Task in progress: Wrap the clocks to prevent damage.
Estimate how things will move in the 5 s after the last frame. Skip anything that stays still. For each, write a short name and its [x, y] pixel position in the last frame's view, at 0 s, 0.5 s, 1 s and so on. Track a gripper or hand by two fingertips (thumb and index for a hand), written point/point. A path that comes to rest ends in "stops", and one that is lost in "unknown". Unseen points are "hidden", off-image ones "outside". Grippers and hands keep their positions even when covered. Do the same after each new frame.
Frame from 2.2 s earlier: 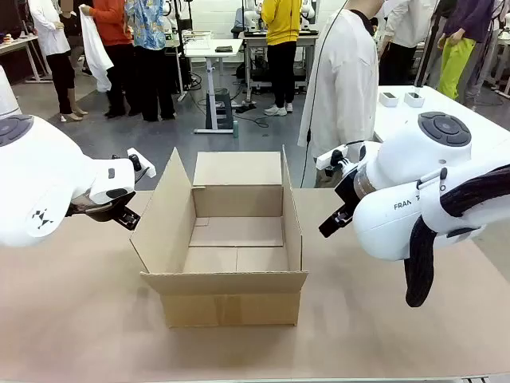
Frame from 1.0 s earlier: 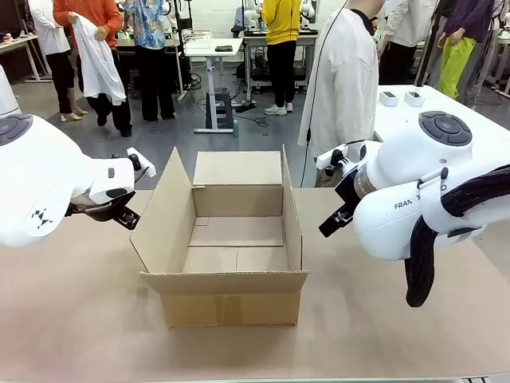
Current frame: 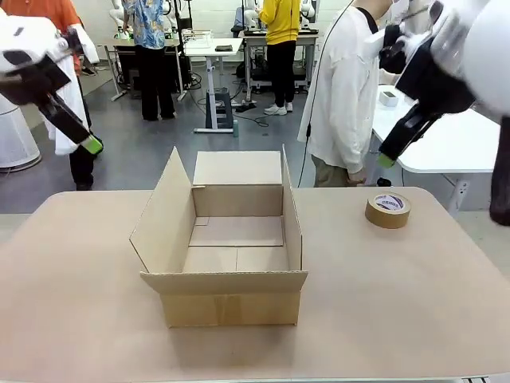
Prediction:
small white clock: [388, 99] [388, 99] hidden hidden hidden hidden hidden [419, 117] [425, 120] hidden [426, 122]
small white clock: [414, 99] [414, 99] hidden hidden hidden hidden [437, 107] [446, 122] [447, 124] hidden [447, 124]
hand on the left: [364, 182]/[359, 187] [370, 147]/[367, 152] outside outside outside outside [424, 109]/[427, 112] [436, 117]/[438, 120] [456, 117]/[464, 120] [488, 125]/[491, 129] [505, 126]/[507, 130]
hand on the right: outside [408, 90]/[418, 88] outside outside outside outside outside [438, 111]/[452, 107] [416, 109]/[423, 105] [422, 106]/[427, 101] [443, 96]/[453, 97]
robot's left gripper: [95, 148]/[79, 126] [93, 142]/[76, 119] [96, 138]/[96, 127] [103, 140]/[105, 136] [101, 138]/[101, 137] [102, 139]/[103, 138] [149, 143]/[149, 142] [164, 161]/[164, 160] [178, 172]/[178, 171] [157, 183]/[157, 182] [157, 196]/[156, 195]
robot's right gripper: [414, 135]/[384, 161] [421, 126]/[391, 155] [391, 134]/[386, 150] [384, 138]/[385, 150] [384, 143]/[384, 144] [373, 145]/[373, 146] [300, 157]/[300, 158] [287, 162]/[287, 163] [287, 179]/[286, 180] [295, 182]/[295, 183] [303, 185]/[302, 186]

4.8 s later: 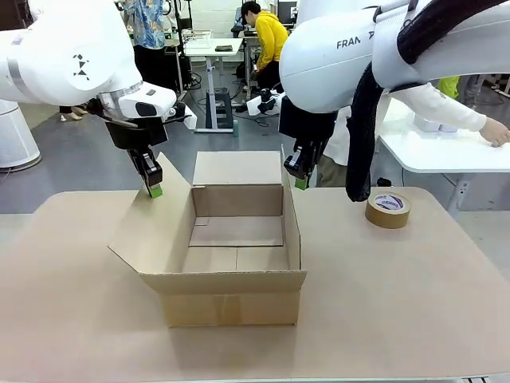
clear bubble wrap: [438, 132] [442, 124] [434, 126] [431, 125] hidden hidden hidden [416, 105] [431, 96] hidden hidden
hand on the left: [505, 137]/[508, 142] [492, 126]/[495, 130] [462, 140]/[465, 145] [423, 144]/[426, 149] outside outside outside outside [425, 105]/[432, 105] [422, 111]/[428, 111] [423, 109]/[430, 110]
hand on the right: outside [432, 99]/[441, 101] [405, 109]/[414, 109] outside outside [410, 104]/[418, 103] [422, 110]/[438, 102] [410, 107]/[421, 103] [422, 96]/[435, 93] outside outside
robot's left gripper: [157, 194]/[156, 193] [156, 196]/[156, 195] [157, 195]/[156, 194] [157, 194]/[156, 193] [141, 215]/[140, 214] [144, 230]/[143, 229] stops
robot's right gripper: [302, 185]/[301, 186] [300, 169]/[299, 170] [285, 173]/[284, 174] [292, 193]/[291, 194] [336, 195]/[335, 196] [335, 228]/[334, 229] [331, 232]/[330, 233] stops

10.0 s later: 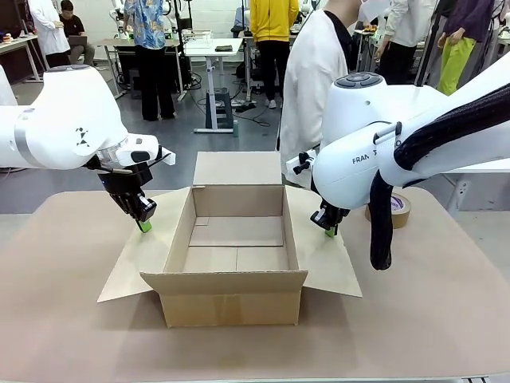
small white clock: hidden hidden [314, 144] [278, 132] [241, 113] [237, 134] [238, 185] [238, 226] stops
small white clock: hidden hidden hidden [287, 109] [240, 89] [237, 125] [239, 196] [241, 252] stops
clear bubble wrap: hidden hidden [320, 137] [281, 121] [240, 105] [237, 136] [238, 195] [240, 243] stops
hand on the left: outside outside [317, 128]/[310, 132] [269, 117]/[269, 125] [229, 111]/[238, 118] [212, 116]/[214, 130] [217, 180]/[207, 197] [213, 213]/[200, 230] [178, 137]/[188, 149] outside outside
hand on the right: outside outside outside [308, 124]/[300, 132] [268, 105]/[267, 113] [259, 110]/[265, 128] [254, 168]/[268, 188] [258, 198]/[274, 216] [288, 132]/[285, 138] outside outside
robot's left gripper: [147, 229]/[145, 228] [147, 229]/[145, 228] [147, 229]/[145, 228] [147, 229]/[145, 228] [147, 229]/[145, 228] [147, 229]/[145, 228] [147, 229]/[145, 228] [147, 229]/[145, 228] [147, 229]/[145, 228] [146, 227]/[145, 227] [122, 175]/[120, 175]
robot's right gripper: [331, 232]/[330, 233] [331, 232]/[330, 233] [331, 232]/[330, 233] [331, 232]/[330, 233] [331, 232]/[330, 233] [331, 232]/[330, 233] [331, 232]/[330, 233] [331, 232]/[330, 233] [331, 232]/[330, 233] [331, 229]/[330, 230] [352, 171]/[351, 172]

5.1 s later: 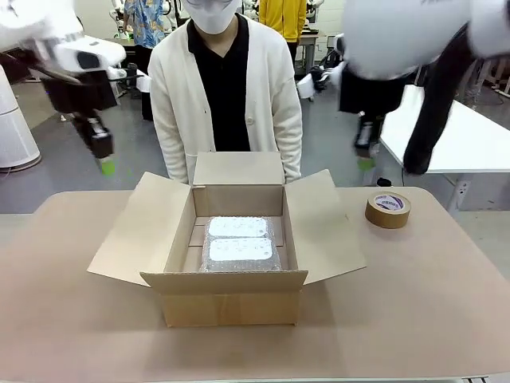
hand on the left: outside outside [194, 172]/[190, 183] [189, 164]/[183, 174] [184, 154]/[175, 162] [193, 179]/[183, 191] [201, 204]/[191, 220] outside outside outside outside
hand on the right: outside outside outside outside [279, 160]/[276, 165] [262, 171]/[270, 181] [244, 182]/[264, 196] [239, 194]/[263, 211] [241, 207]/[265, 225] [243, 220]/[267, 240] [244, 224]/[267, 243]
robot's left gripper: [108, 172]/[107, 171] [39, 176]/[40, 174] [27, 196]/[29, 195] [29, 192]/[30, 191] [29, 193]/[30, 191] [29, 193]/[30, 191] [29, 193]/[30, 191] [29, 193]/[30, 191] [29, 193]/[30, 191] [31, 193]/[32, 191] [57, 190]/[58, 189]
robot's right gripper: [368, 166]/[367, 167] [435, 177]/[436, 179] [431, 202]/[432, 204] [431, 198]/[431, 199] stops

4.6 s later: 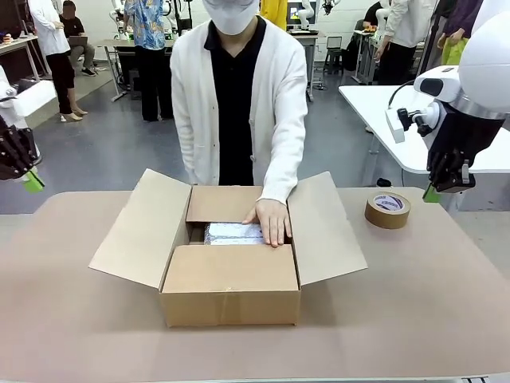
hand on the right: [244, 223]/[267, 243] [244, 224]/[267, 243] [245, 225]/[266, 243] [245, 226]/[267, 243] [246, 227]/[267, 245] [248, 230]/[267, 245] [249, 233]/[267, 245] [249, 233]/[267, 246] [248, 222]/[262, 234] [248, 165]/[243, 172] [313, 189]/[319, 190]
robot's left gripper: [35, 191]/[36, 190] [58, 192]/[59, 190] [57, 202]/[58, 201] [63, 206]/[64, 205] [99, 241]/[100, 239] [127, 234]/[128, 233] [149, 223]/[150, 222] [183, 221]/[184, 220] [194, 232]/[195, 231] stops

